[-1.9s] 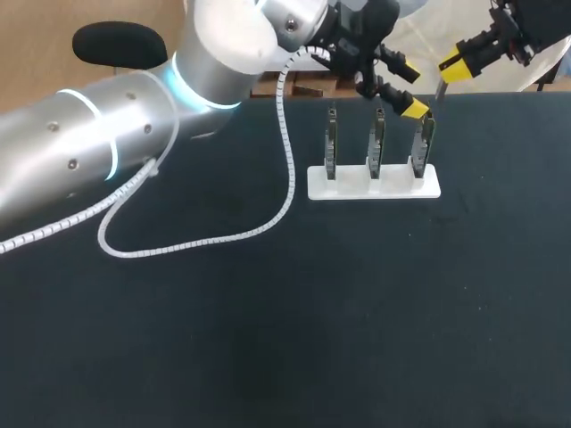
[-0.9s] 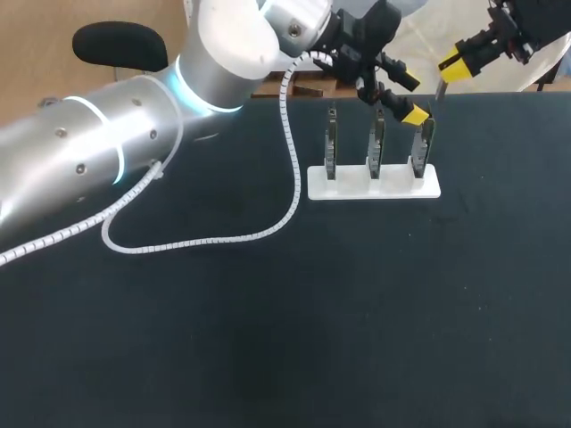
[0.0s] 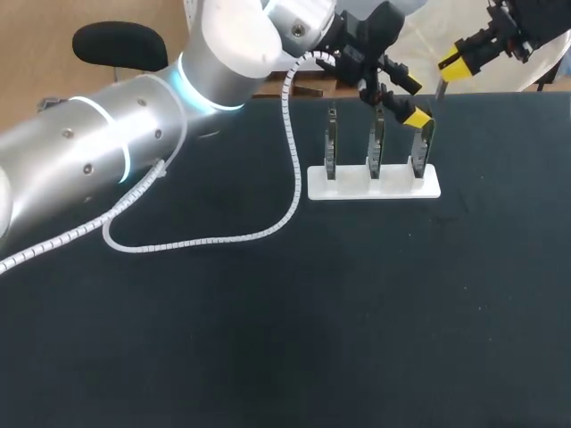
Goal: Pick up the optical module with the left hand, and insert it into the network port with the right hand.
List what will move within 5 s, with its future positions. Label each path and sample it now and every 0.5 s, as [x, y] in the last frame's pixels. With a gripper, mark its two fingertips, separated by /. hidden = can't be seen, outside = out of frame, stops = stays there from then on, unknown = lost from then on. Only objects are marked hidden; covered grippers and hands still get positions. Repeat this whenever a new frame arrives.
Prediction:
small metal optical module: [443, 86] [442, 86] [442, 86] [443, 89] [440, 94] [436, 99] [435, 101] stops
robot's right gripper: [442, 75]/[440, 70] [441, 74]/[439, 70] [441, 74]/[439, 69] [443, 77]/[440, 72] [439, 82]/[437, 78] [436, 89]/[433, 84] [432, 90]/[430, 85] stops

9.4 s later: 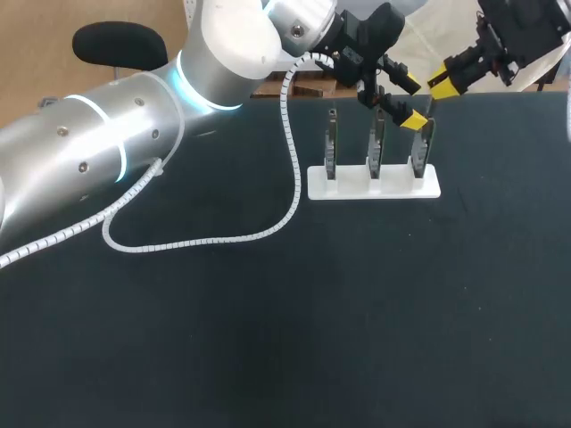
small metal optical module: [432, 104] [432, 105] [432, 105] [432, 105] [432, 105] [432, 108] [431, 111] [431, 112] stops
robot's right gripper: [431, 92]/[430, 87] [433, 90]/[431, 84] [432, 93]/[430, 87] [432, 93]/[431, 87] [432, 92]/[430, 86] [432, 95]/[431, 90] [431, 99]/[429, 94] [431, 101]/[429, 96] [432, 104]/[429, 93] [447, 99]/[441, 68] [466, 98]/[459, 68]

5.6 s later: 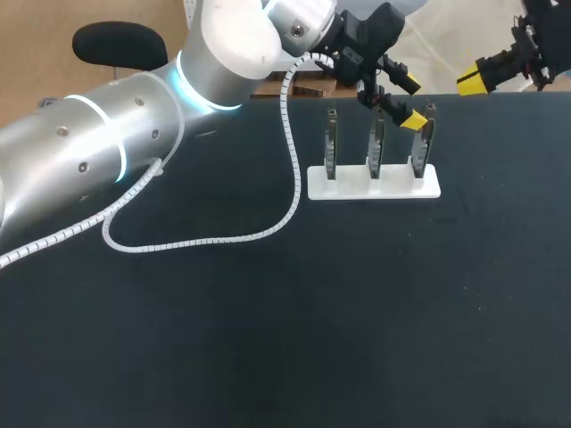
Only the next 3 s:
robot's right gripper: [459, 89]/[457, 85] [437, 92]/[437, 92] [428, 96]/[428, 96] [429, 100]/[429, 100] [428, 105]/[428, 105] stops

